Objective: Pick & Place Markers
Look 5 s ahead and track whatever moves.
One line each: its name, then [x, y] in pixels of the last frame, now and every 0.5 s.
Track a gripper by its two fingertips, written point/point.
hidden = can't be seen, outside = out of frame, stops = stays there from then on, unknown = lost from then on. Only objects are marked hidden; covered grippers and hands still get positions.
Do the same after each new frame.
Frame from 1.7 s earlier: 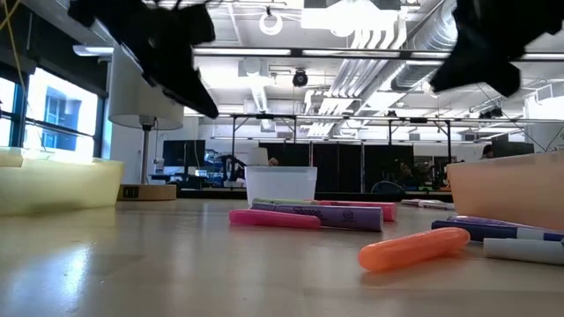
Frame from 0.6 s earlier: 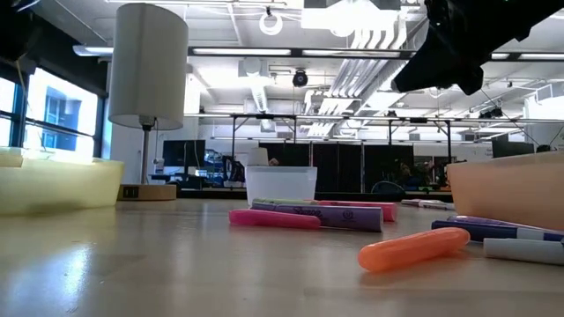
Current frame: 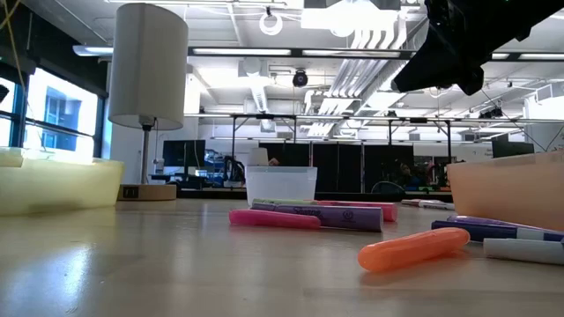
red-capped marker: hidden hidden hidden hidden [144, 30] [254, 91] [277, 137] [282, 164] hidden hidden hidden
robot's left gripper: outside outside outside outside [167, 32]/[168, 30] [262, 96]/[264, 95] [275, 159]/[277, 158] [278, 164]/[285, 160] [287, 115]/[289, 114] [257, 51]/[257, 51] [208, 87]/[208, 87]

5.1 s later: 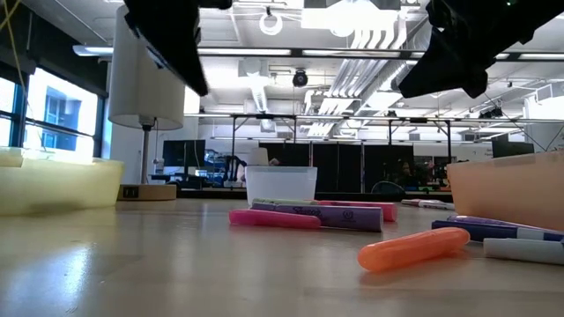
thick pink highlighter: [353, 210] [353, 210] [353, 210] [353, 210] [353, 210] [353, 210] [355, 210] [357, 210] [358, 210] [362, 191] [415, 142]
robot's left gripper: [206, 96]/[206, 96] [170, 156]/[170, 156] [171, 167]/[171, 167] [171, 163]/[171, 163] [173, 162]/[173, 162] [172, 163]/[172, 163] [156, 167]/[156, 167] [156, 167]/[156, 167] [160, 167]/[160, 167] stops
robot's right gripper: [399, 91]/[402, 95] [399, 90]/[402, 95] [399, 92]/[402, 96] [399, 91]/[402, 95] [400, 92]/[402, 96] [356, 83]/[356, 84] [346, 156]/[350, 156] [355, 199]/[360, 197] [362, 218]/[366, 214] [369, 223]/[371, 221] [408, 119]/[411, 119]

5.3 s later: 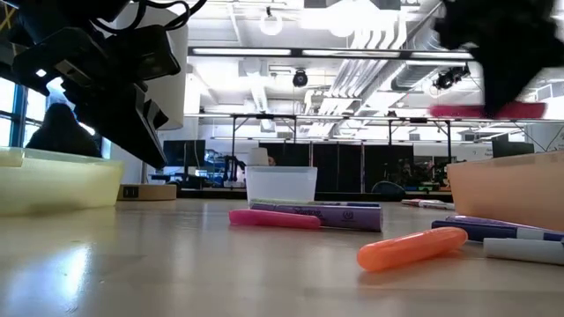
thick pink highlighter: [487, 111] [546, 162] hidden hidden hidden hidden hidden hidden hidden hidden hidden
pale yellow-green highlighter: [287, 205] [287, 205] [287, 205] [287, 205] [287, 205] [287, 205] [287, 205] [305, 181] [326, 151] [348, 121] [342, 96]
robot's left gripper: [161, 165]/[161, 165] [162, 164]/[162, 164] [171, 163]/[171, 163] [213, 129]/[214, 124] [248, 120]/[245, 118] [301, 143]/[294, 145] [289, 191]/[277, 196] [285, 215]/[272, 221] [282, 213]/[277, 215] [370, 117]/[368, 118] [393, 95]/[393, 93]
robot's right gripper: [495, 121]/[500, 122] [562, 174]/outside [556, 173]/outside [537, 170]/[546, 171] [520, 166]/[529, 167] [504, 161]/[512, 163] [504, 161]/[511, 163] [502, 160]/[509, 162] [501, 155]/[508, 158] [471, 109]/[476, 115] [438, 83]/[441, 89]

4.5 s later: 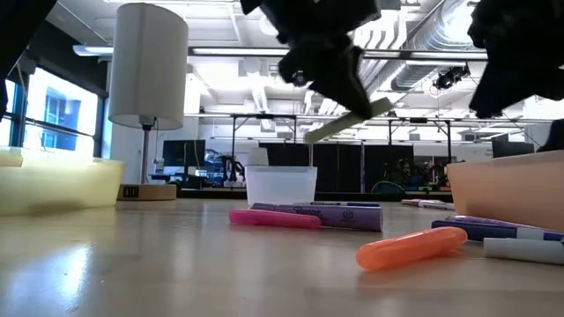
pale yellow-green highlighter: [348, 121] [342, 96] [335, 71] [329, 47] [330, 39] [331, 37] [356, 46] [397, 62] [443, 81] [511, 110] hidden
robot's left gripper: [370, 117]/[368, 118] [393, 95]/[393, 93] [343, 84]/[343, 82] [341, 32]/[343, 25] [343, 23]/[345, 16] [344, 18]/[346, 10] [345, 19]/[347, 3] [321, 15]/outside [204, 96]/[207, 86] [159, 121]/[162, 110] [164, 98]/[168, 85]
robot's right gripper: [471, 109]/[476, 115] [438, 83]/[441, 89] [423, 85]/[426, 94] [382, 41]/[382, 53] [334, 40]/[337, 53] [312, 36]/[316, 46] [313, 40]/[315, 45] [331, 55]/[334, 61] [453, 112]/[456, 118] [555, 143]/[560, 148] [560, 141]/outside

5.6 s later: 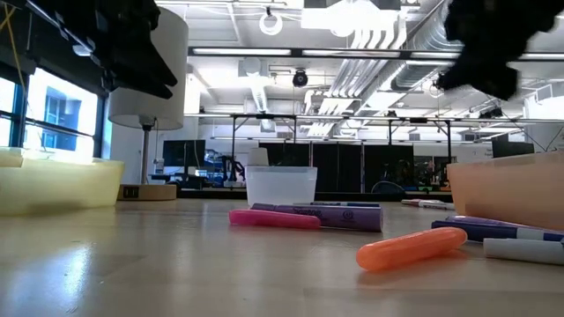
green-capped marker: [435, 203] [435, 203] [435, 203] [435, 203] [435, 203] [435, 203] [435, 203] [435, 203] [435, 202] [429, 151] [386, 69]
robot's left gripper: [172, 95]/[177, 83] [169, 97]/[172, 89] [165, 101]/[168, 94] [163, 106]/[165, 98] [163, 106]/[164, 98] [160, 109]/[160, 102] [163, 106]/[163, 99] [165, 104]/[165, 97] [164, 105]/[163, 99] [178, 93]/[179, 83] [231, 59]/[235, 43]
robot's right gripper: [435, 82]/[436, 85] [374, 94]/[374, 94] [380, 143]/[381, 143] [395, 158]/[395, 158] [401, 159]/[409, 158] [427, 180]/[436, 178] [430, 198]/[438, 197] [435, 207]/[443, 206] [442, 212]/[444, 212] [432, 165]/[434, 165] [381, 55]/[382, 57]

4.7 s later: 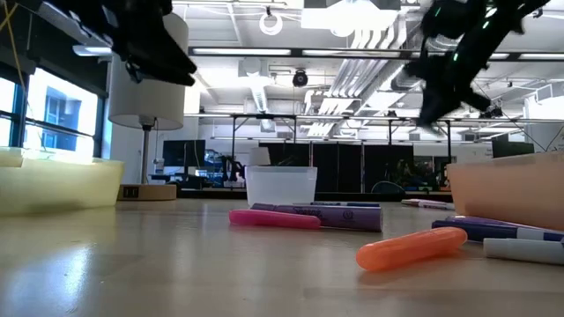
green-capped marker: [426, 126] [359, 31] [307, 6] [275, 1] [263, 1] [255, 2] [255, 4] [255, 7] [233, 29] [141, 73] [65, 121]
robot's left gripper: [195, 81]/[197, 69] [247, 47]/[252, 28] [259, 23]/outside [262, 17]/outside [263, 18]/outside [273, 17]/outside [273, 16]/outside [274, 12]/[274, 6] [263, 36]/[264, 30] [136, 98]/[138, 94] [58, 139]/[62, 138]
robot's right gripper: [416, 123]/[418, 124] [353, 23]/[354, 25] outside/[297, 1] outside outside outside outside outside [268, 14]/[275, 28] [308, 76]/[317, 86] [315, 72]/[324, 83]

